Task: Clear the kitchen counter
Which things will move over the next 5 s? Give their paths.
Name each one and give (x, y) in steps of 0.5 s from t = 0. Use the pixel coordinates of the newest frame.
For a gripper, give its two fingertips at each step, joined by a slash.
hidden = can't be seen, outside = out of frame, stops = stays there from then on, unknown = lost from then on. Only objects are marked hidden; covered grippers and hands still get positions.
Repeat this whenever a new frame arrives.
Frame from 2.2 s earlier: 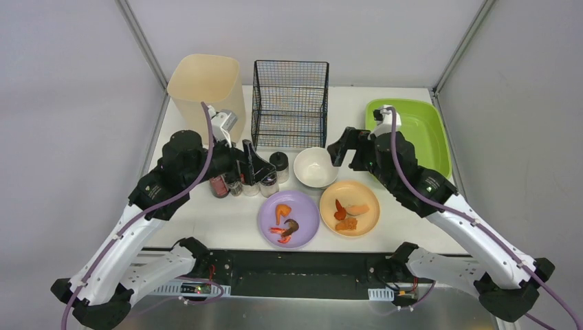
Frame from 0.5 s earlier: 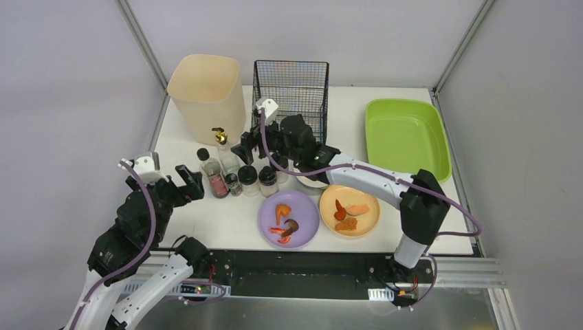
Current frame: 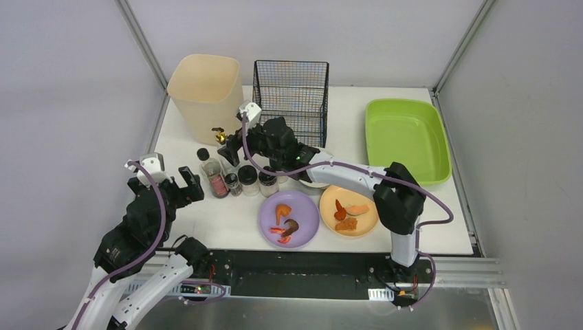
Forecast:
clear bottle with gold spout: (227, 153) (227, 153) (227, 152) (226, 151) (229, 145) (243, 110) (271, 65) (296, 49) (309, 52) (315, 56) (309, 79)
robot's right gripper: (218, 151)/(235, 134) (213, 152)/(225, 138) (215, 143)/(221, 136) (214, 142)/(220, 135) (218, 135)/(224, 129) (227, 92)/(235, 86) (261, 27)/(270, 22) (290, 9)/(299, 5) (303, 14)/(312, 11) (309, 22)/(317, 19) (303, 57)/(310, 55)

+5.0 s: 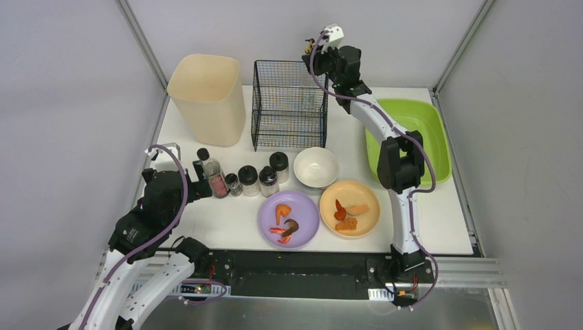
robot's left gripper: (174, 180)/(205, 175) (174, 180)/(205, 175) (173, 180)/(205, 175) (170, 181)/(201, 175) (151, 187)/(182, 177) (141, 193)/(171, 180) stops
robot's right gripper: (303, 55)/(310, 52) (304, 60)/(311, 57) (297, 47)/(317, 39) (283, 83)/(304, 69) (250, 146)/(266, 124) (220, 172)/(233, 150) (202, 168)/(215, 147) (196, 167)/(208, 149) (198, 162)/(203, 153) (196, 161)/(201, 154) (191, 160)/(196, 152)

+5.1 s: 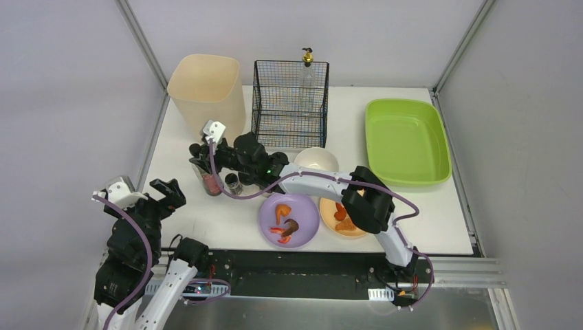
red-label bottle with black cap: (206, 171) (215, 138) (242, 89) (262, 61) (270, 57) (274, 58) (274, 61) (275, 65) (275, 78) (275, 87) (275, 87)
robot's left gripper: (144, 193)/(173, 179) (145, 192)/(174, 179) (145, 192)/(174, 178) (145, 192)/(174, 178) (151, 189)/(180, 176) stops
robot's right gripper: (190, 158)/(195, 150) (192, 127)/(198, 119) (230, 66)/(237, 58) (251, 26)/(260, 20) (263, 31)/(271, 26) (265, 27)/(273, 23) (271, 26)/(279, 23) (269, 32)/(277, 29) (265, 60)/(272, 56) (268, 65)/(276, 63) (261, 58)/(281, 52)

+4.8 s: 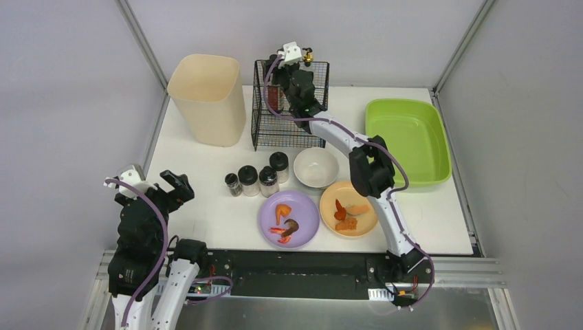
spice jar with flat black lid: (280, 167) (280, 167) (280, 167) (280, 167) (280, 167) (280, 167) (280, 167) (279, 167) (279, 167) (279, 168) (279, 152)
robot's left gripper: (155, 187)/(183, 174) (155, 187)/(184, 174) (157, 187)/(186, 174) (163, 185)/(191, 174) stops
robot's right gripper: (262, 60)/(280, 54) (260, 75)/(284, 64) (270, 103)/(297, 87) (279, 135)/(304, 125) (271, 145)/(295, 140) (265, 153)/(290, 147) (265, 157)/(288, 151) (265, 160)/(287, 154) (271, 163)/(287, 158) (271, 164)/(288, 158) (267, 147)/(284, 141)

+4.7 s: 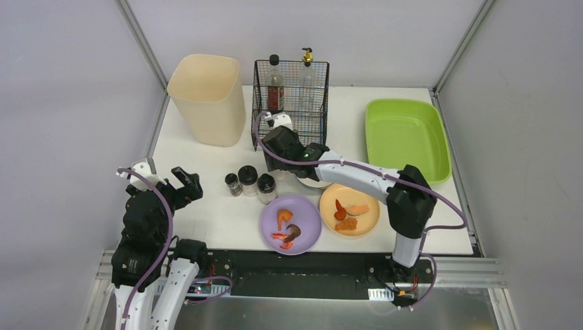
spice jar with flat black lid: (279, 166) (279, 143) (288, 124) (298, 112) (308, 100) (309, 103) (308, 108) (308, 113) stops
robot's right gripper: (271, 160)/(287, 155) (266, 138)/(284, 132) (289, 97)/(308, 94) (296, 89)/(314, 87) (303, 88)/(321, 87) (302, 92)/(320, 91) (302, 102)/(318, 102) (301, 104)/(319, 105) (301, 102)/(322, 102) (291, 109)/(316, 106) (269, 153)/(293, 140)

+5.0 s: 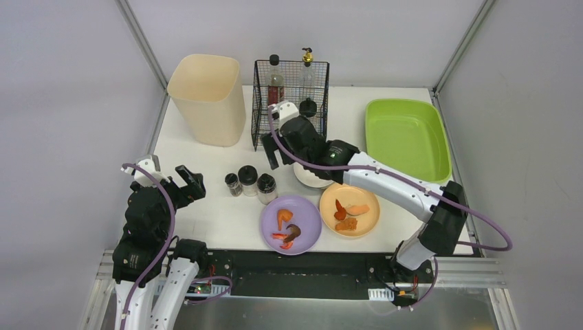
shaker jar with black nozzle lid: (267, 189) (267, 189) (267, 189) (267, 189) (269, 188) (274, 182) (282, 157) (288, 123) hidden hidden hidden
robot's right gripper: (269, 153)/(292, 141) (262, 184)/(284, 167) (257, 192)/(278, 177) (258, 194)/(277, 181) (260, 192)/(275, 182) (263, 181)/(279, 171) (270, 156)/(288, 147) (277, 111)/(297, 107) (276, 96)/(295, 94) (276, 93)/(294, 92) (277, 102)/(294, 100)

